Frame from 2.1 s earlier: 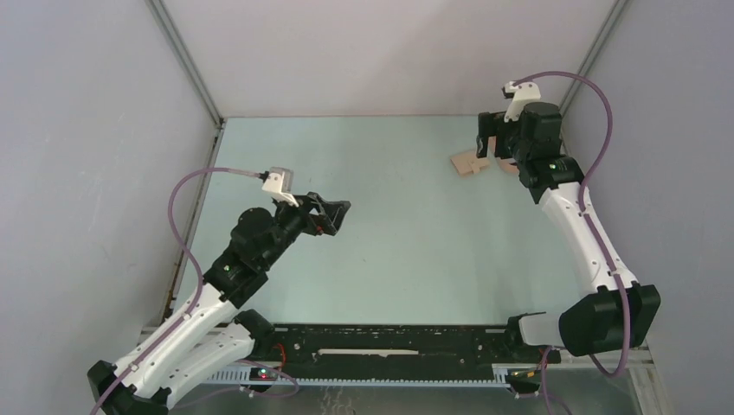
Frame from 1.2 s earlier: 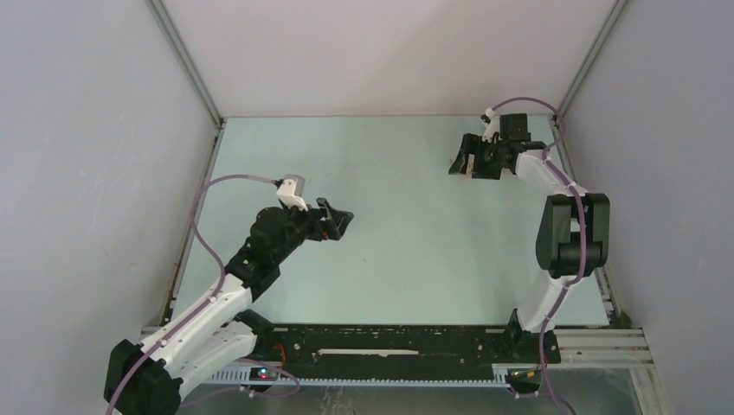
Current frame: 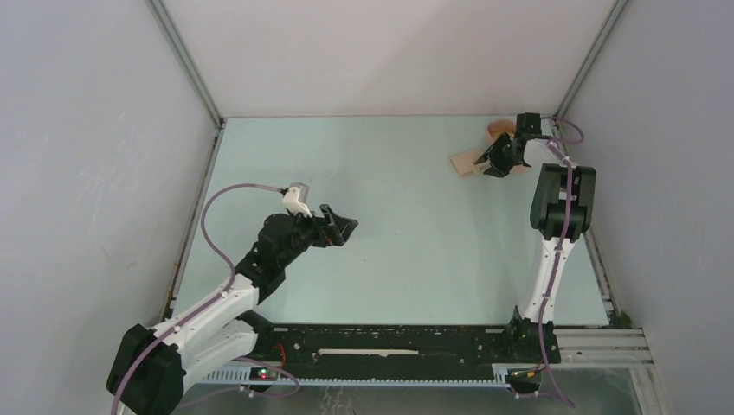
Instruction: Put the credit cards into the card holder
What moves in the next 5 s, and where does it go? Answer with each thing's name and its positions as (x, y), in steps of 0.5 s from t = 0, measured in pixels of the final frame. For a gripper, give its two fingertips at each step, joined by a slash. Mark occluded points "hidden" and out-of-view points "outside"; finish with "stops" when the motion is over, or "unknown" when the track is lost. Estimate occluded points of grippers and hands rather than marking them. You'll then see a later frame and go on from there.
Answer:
tan card holder: (469, 162) (467, 161) (461, 169) (444, 198) (413, 247) (408, 259) stops
robot's left gripper: (332, 221)/(355, 222) (334, 224)/(357, 224) (337, 223)/(359, 224) (347, 242)/(363, 247) (357, 260)/(371, 265) (358, 257)/(371, 264) (377, 251)/(386, 261) (386, 248)/(387, 249) (394, 246)/(394, 246) stops
robot's right gripper: (479, 163)/(486, 172) (481, 162)/(485, 167) (481, 163)/(481, 163) (448, 187)/(448, 187) (416, 235)/(416, 235) (413, 245)/(418, 238) (414, 270)/(409, 246) (413, 271)/(410, 256) (408, 268)/(406, 258) (408, 260)/(408, 260) (413, 251)/(413, 251)

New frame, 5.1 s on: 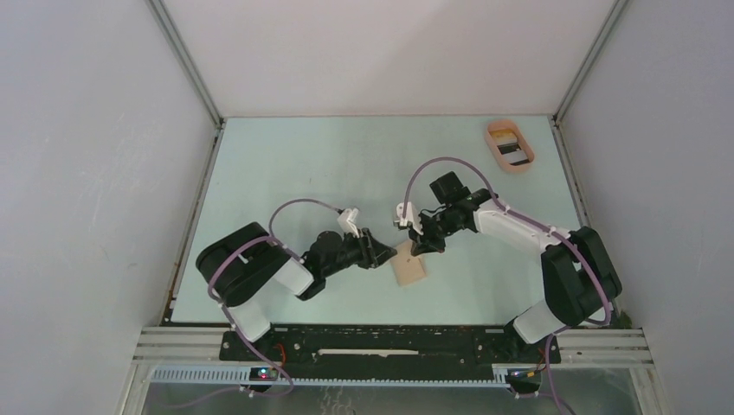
robot's left gripper: (389, 249)/(396, 251) (382, 259)/(397, 262) (373, 262)/(390, 261) (367, 261)/(379, 261) (370, 261)/(380, 261) (372, 261)/(382, 261) (373, 261)/(383, 262) (373, 262)/(383, 263) (374, 263)/(384, 264) (367, 258)/(382, 260) (348, 253)/(367, 261)
robot's right gripper: (412, 252)/(412, 252) (404, 248)/(404, 248) (406, 246)/(406, 246) (422, 247)/(422, 246) (419, 244)/(421, 234) (411, 245)/(413, 240) (412, 256)/(415, 253) (414, 254)/(419, 249) (409, 259)/(414, 255) (401, 258)/(404, 256) (382, 275)/(384, 274)

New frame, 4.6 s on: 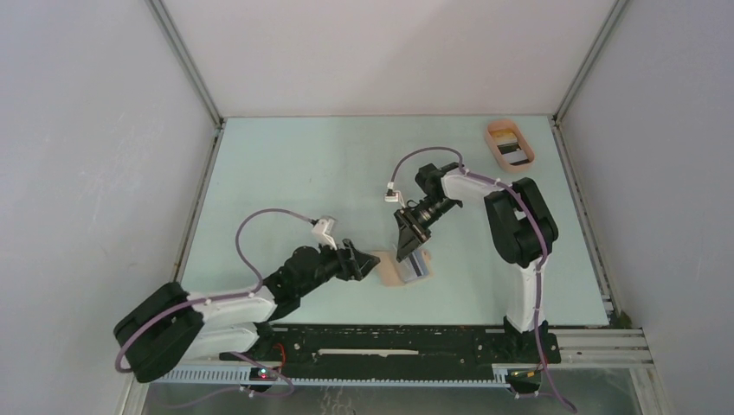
robot's left gripper: (362, 255)/(378, 258) (348, 255)/(365, 263) (374, 276)/(379, 280) (393, 274)/(396, 275) (383, 276)/(384, 276) (383, 275)/(384, 275) (385, 273)/(387, 274) (386, 273)/(387, 274) (386, 274)/(388, 274) (386, 271)/(390, 272) (381, 272)/(392, 276)
robot's right gripper: (398, 259)/(400, 258) (380, 277)/(382, 276) (386, 270)/(387, 269) (391, 269)/(391, 269) (398, 255)/(400, 254) (409, 253)/(413, 248) (416, 253)/(421, 248) (415, 256)/(420, 252) (413, 257)/(416, 255) (409, 257)/(411, 256) (401, 257)/(403, 257)

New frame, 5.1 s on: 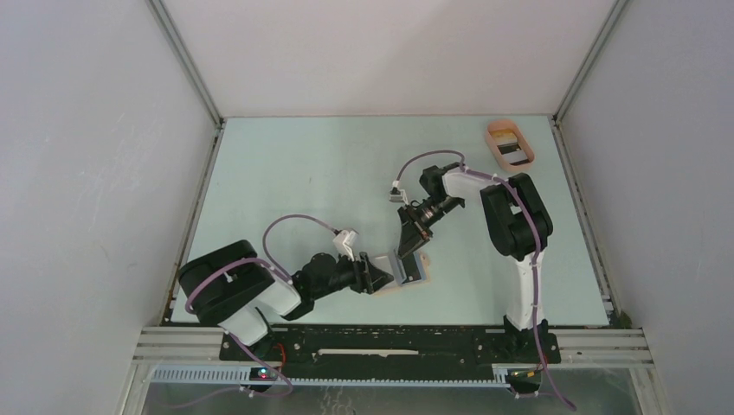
robot's left gripper: (380, 272)/(392, 276) (380, 269)/(391, 272) (379, 268)/(391, 270) (377, 268)/(389, 271) (368, 270)/(379, 272) (370, 261)/(381, 264) (384, 266)/(391, 268) (388, 266)/(395, 269) stops
robot's right gripper: (399, 256)/(401, 257) (393, 262)/(394, 263) (392, 262)/(392, 263) (391, 264)/(391, 264) (391, 273)/(391, 273) (402, 251)/(403, 250) (411, 259)/(413, 257) (411, 260)/(415, 257) stops

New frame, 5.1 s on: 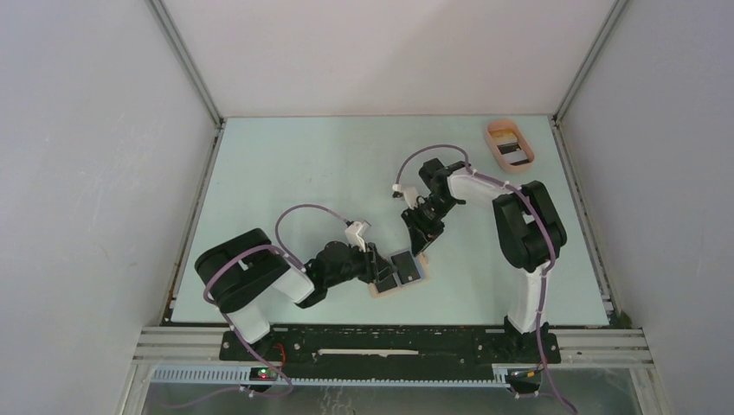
robot's left gripper: (390, 265)/(397, 268) (390, 265)/(397, 268) (390, 266)/(397, 268) (390, 266)/(397, 269) (388, 263)/(400, 267) (381, 266)/(395, 271) (375, 267)/(388, 270) (365, 262)/(375, 264) (355, 248)/(372, 257) (367, 174)/(393, 194) (435, 123)/(448, 163)
robot's right gripper: (415, 254)/(419, 250) (411, 255)/(415, 252) (412, 261)/(415, 260) (409, 260)/(411, 259) (405, 258)/(407, 259) (399, 256)/(400, 257) (392, 262)/(393, 262) (387, 273)/(387, 273) (395, 254)/(395, 254) (438, 177)/(457, 157) (484, 150)/(501, 145)

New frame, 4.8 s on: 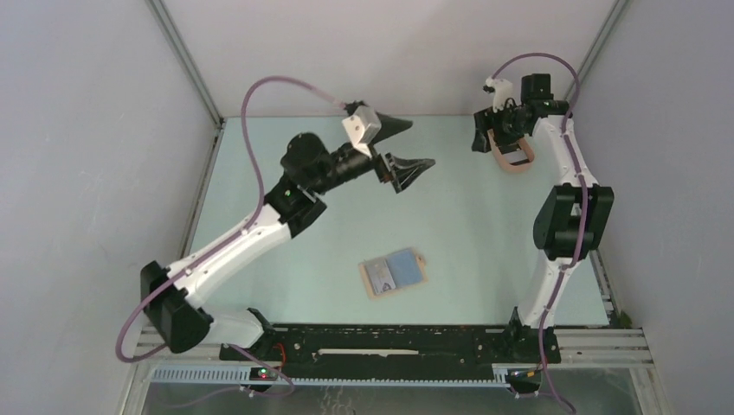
pink oval tray of cards: (509, 146) (509, 146) (509, 146) (509, 146) (507, 154) (496, 184) (486, 195) (476, 206) (471, 211) stops
robot's left gripper: (413, 127)/(434, 161) (443, 149)/(454, 182) (439, 153)/(455, 180) (440, 157)/(456, 184) (440, 159)/(456, 186) (437, 156)/(454, 183) (431, 152)/(447, 182) (426, 150)/(443, 180) (419, 142)/(438, 167) (428, 162)/(441, 170) (428, 162)/(440, 168)
robot's right gripper: (472, 148)/(491, 139) (489, 152)/(503, 148) (499, 157)/(512, 155) (500, 159)/(507, 158) (500, 163)/(500, 163) (490, 213)/(490, 213) (484, 232)/(484, 232) (487, 223)/(495, 206) (467, 195)/(489, 186) (463, 195)/(474, 204) (458, 196)/(469, 205)

